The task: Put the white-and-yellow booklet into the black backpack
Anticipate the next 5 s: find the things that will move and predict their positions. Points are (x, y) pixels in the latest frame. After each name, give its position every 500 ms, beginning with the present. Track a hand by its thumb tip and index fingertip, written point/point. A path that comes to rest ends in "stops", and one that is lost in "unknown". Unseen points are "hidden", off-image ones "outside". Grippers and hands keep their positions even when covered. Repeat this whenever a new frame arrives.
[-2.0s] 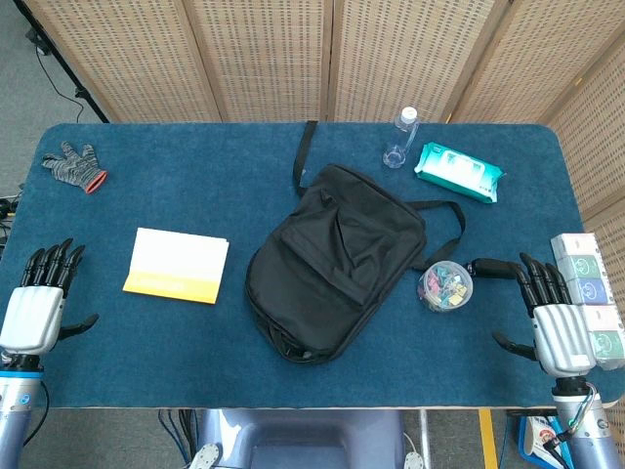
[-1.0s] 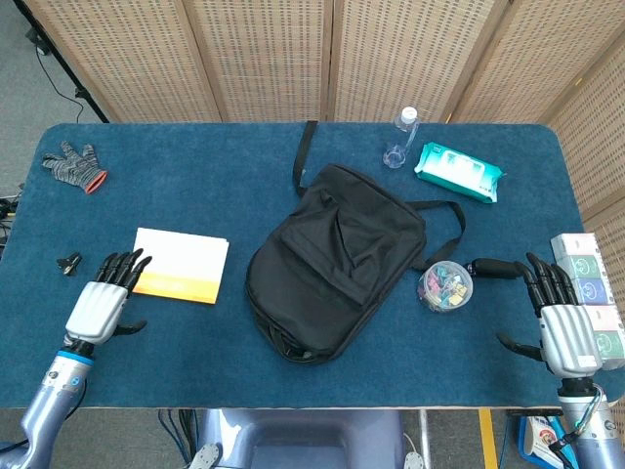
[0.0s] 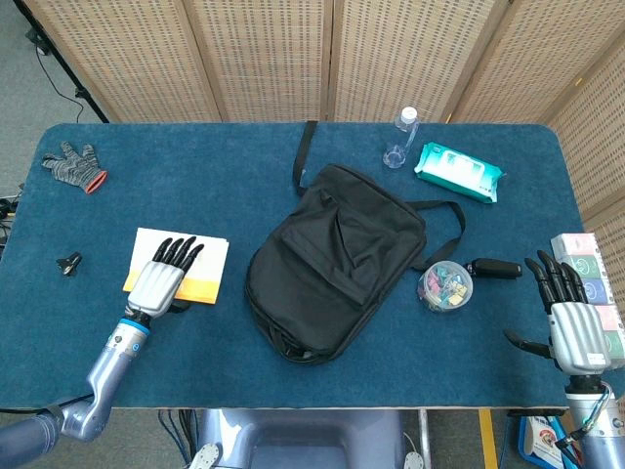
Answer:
white-and-yellow booklet: (177, 266) (176, 259) (177, 254) (171, 251) (163, 250) (156, 247) (149, 239) (147, 237) stops
left robot hand: (189, 304)/(203, 246) (189, 294)/(205, 253) (192, 283)/(202, 260) (190, 273)/(197, 261) (181, 263)/(187, 252) (170, 247)/(174, 236) (158, 234)/(160, 224) (155, 232)/(157, 221) (151, 229)/(154, 218) stops
right robot hand: (505, 331)/(526, 260) (505, 331)/(527, 260) (505, 331)/(527, 260) (503, 333)/(524, 261) (484, 336)/(493, 264) (435, 336)/(429, 261) (384, 341)/(366, 273) (340, 341)/(313, 288) (292, 341)/(274, 288) (280, 333)/(270, 284) (290, 322)/(282, 288)

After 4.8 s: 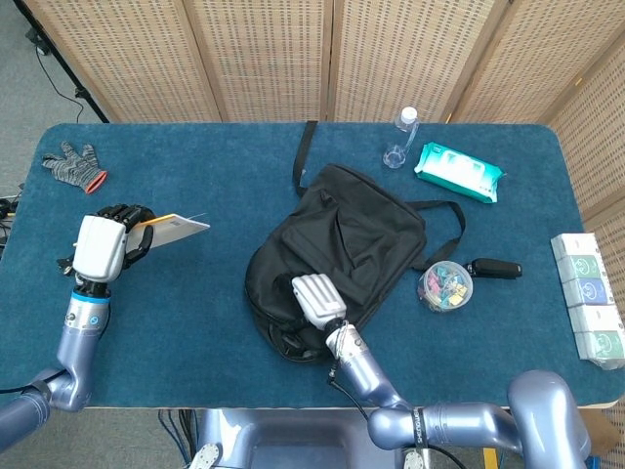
white-and-yellow booklet: (144, 234) (146, 236) (159, 242) (184, 256) (230, 278) (290, 305) (325, 306) (322, 298) (317, 286) (312, 267) (313, 261)
left robot hand: (149, 227)/(152, 216) (152, 229)/(155, 219) (164, 237)/(167, 227) (186, 262)/(193, 253) (230, 297)/(237, 289) (285, 327)/(294, 333) (328, 330)/(339, 339) (328, 322)/(338, 329) (326, 311)/(336, 316) (324, 294)/(333, 299) (324, 287)/(334, 292)
right robot hand: (285, 326)/(277, 291) (297, 315)/(289, 284) (324, 299)/(313, 269) (353, 280)/(340, 246) (359, 272)/(344, 237) (362, 269)/(347, 233) (362, 264)/(345, 227) (364, 265)/(346, 227) (365, 268)/(346, 230) (359, 278)/(340, 241) (347, 290)/(325, 253)

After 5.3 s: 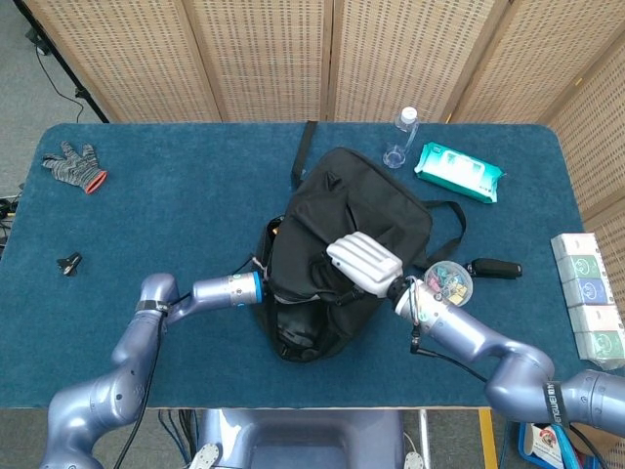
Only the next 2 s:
white-and-yellow booklet: (313, 260) (312, 264) (313, 270) stops
left robot hand: (323, 283)/(333, 287) (321, 290)/(333, 291) (307, 300)/(327, 295) (262, 298)/(289, 287) (211, 281)/(243, 256)
right robot hand: (338, 298)/(313, 262) (341, 291)/(317, 255) (348, 282)/(328, 246) (355, 282)/(339, 250) (356, 290)/(342, 263)

